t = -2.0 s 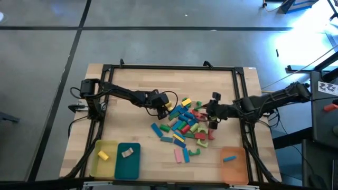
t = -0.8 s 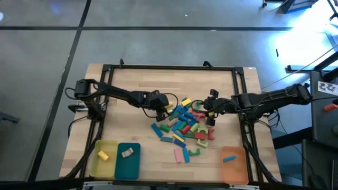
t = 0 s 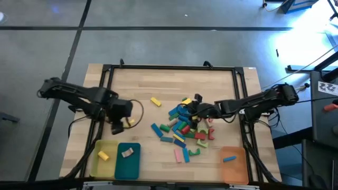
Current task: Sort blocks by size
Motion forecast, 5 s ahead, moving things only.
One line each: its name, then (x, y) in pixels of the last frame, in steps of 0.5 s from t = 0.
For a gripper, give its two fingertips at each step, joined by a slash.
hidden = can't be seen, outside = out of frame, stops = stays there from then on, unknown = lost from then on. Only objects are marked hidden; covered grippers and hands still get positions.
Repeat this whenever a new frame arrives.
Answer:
yellow cylinder: (130, 121) (118, 135) (115, 149) hidden hidden hidden hidden hidden hidden hidden hidden
yellow cylinder: (103, 155) (103, 155) hidden hidden hidden (99, 166) stops
robot's left gripper: (120, 127)/(121, 131) (103, 141)/(104, 145) (97, 152)/(100, 156) (98, 152)/(101, 159) (101, 151)/(102, 159) (103, 150)/(105, 157) (104, 151)/(106, 158) (105, 150)/(107, 157) stops
robot's right gripper: (181, 113)/(183, 107) (169, 107)/(172, 101) (165, 102)/(168, 97) (158, 102)/(161, 97) (157, 99)/(161, 94) (156, 100)/(160, 95) (154, 104)/(158, 99) (155, 104)/(159, 99) stops

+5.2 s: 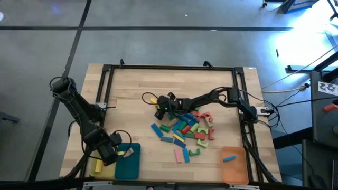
yellow rectangular block: (155, 102) (156, 105) (158, 109) (160, 112) hidden hidden hidden hidden hidden hidden hidden
robot's left gripper: (108, 148)/(110, 155) (114, 145)/(116, 152) (124, 137)/(125, 144) (129, 132)/(130, 139) (139, 136)/(141, 144) (152, 135)/(154, 142) (160, 131)/(162, 138) (162, 123)/(166, 129) (168, 122)/(170, 129) (168, 123)/(168, 129) (165, 125)/(165, 131)
robot's right gripper: (156, 105)/(159, 102) (157, 106)/(158, 103) (155, 107)/(156, 104) (165, 116)/(166, 112) (190, 139)/(191, 134) (208, 154)/(207, 149) (236, 157)/(236, 152) (237, 160)/(236, 155) (237, 162)/(236, 153) (230, 155)/(229, 146) (218, 145)/(218, 136)

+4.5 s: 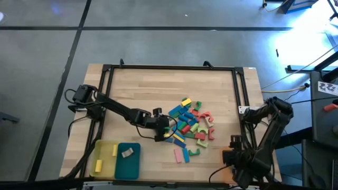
robot's left gripper: (168, 123)/(168, 129) (165, 125)/(165, 131) (165, 125)/(165, 129) (168, 125)/(167, 129) (150, 136)/(150, 140) (118, 155)/(120, 160) (101, 157)/(104, 161) (99, 157)/(104, 162) (100, 157)/(105, 163) (100, 157)/(105, 163) (105, 155)/(110, 160)
robot's right gripper: (230, 155)/(229, 146) (218, 145)/(218, 136) (208, 137)/(208, 128) (201, 132)/(200, 123) (198, 129)/(197, 120) (192, 132)/(192, 124) (189, 134)/(189, 126) (187, 136)/(186, 129) (185, 132)/(184, 125) (185, 131)/(184, 125) (180, 131)/(179, 127)

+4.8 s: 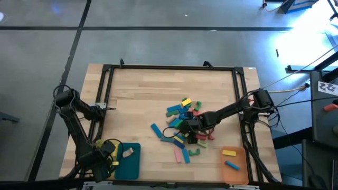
robot's left gripper: (102, 157)/(106, 162) (115, 150)/(119, 155) (130, 139)/(134, 144) (148, 126)/(152, 132) (154, 124)/(157, 131) (158, 125)/(161, 133) (160, 126)/(162, 133) (160, 127)/(161, 131) (160, 127)/(161, 130) (158, 130)/(158, 131) (146, 122)/(148, 127)
robot's right gripper: (183, 131)/(183, 127) (172, 131)/(171, 127) (160, 131)/(159, 126) (160, 132)/(159, 126) (161, 132)/(160, 126) (160, 132)/(159, 126) (160, 132)/(160, 126) (161, 132)/(160, 126) (160, 133)/(159, 125) (161, 133)/(160, 124) (164, 133)/(163, 124)

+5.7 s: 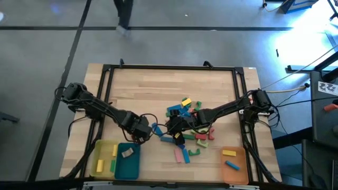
robot's left gripper: (136, 129)/(138, 134) (138, 132)/(140, 137) (138, 131)/(140, 136) (140, 131)/(141, 135) (143, 125)/(143, 128) (129, 128)/(130, 132) (112, 150)/(114, 153) (102, 161)/(105, 164) (104, 158)/(109, 163) stops
robot's right gripper: (167, 133)/(166, 125) (167, 133)/(166, 124) (167, 133)/(166, 124) (167, 133)/(166, 124) (167, 136)/(166, 128) (165, 138)/(164, 130) (166, 141)/(165, 133) stops

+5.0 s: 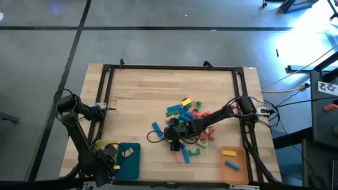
robot's left gripper: (104, 158)/(109, 164) (104, 158)/(109, 164) (106, 157)/(110, 163) (128, 142)/(131, 148) (146, 123)/(150, 130) (155, 115)/(158, 122) (158, 117)/(162, 124) (171, 119)/(174, 126) (173, 115)/(176, 122) (172, 115)/(175, 121) (171, 114)/(173, 120)
robot's right gripper: (167, 140)/(167, 134) (165, 140)/(165, 139) (169, 138)/(169, 136) (183, 141)/(183, 139) (204, 156)/(204, 154) (224, 169)/(224, 166) (237, 164)/(237, 161) (237, 161)/(237, 157) (237, 161)/(237, 156) (236, 163)/(237, 157) (228, 161)/(228, 156)

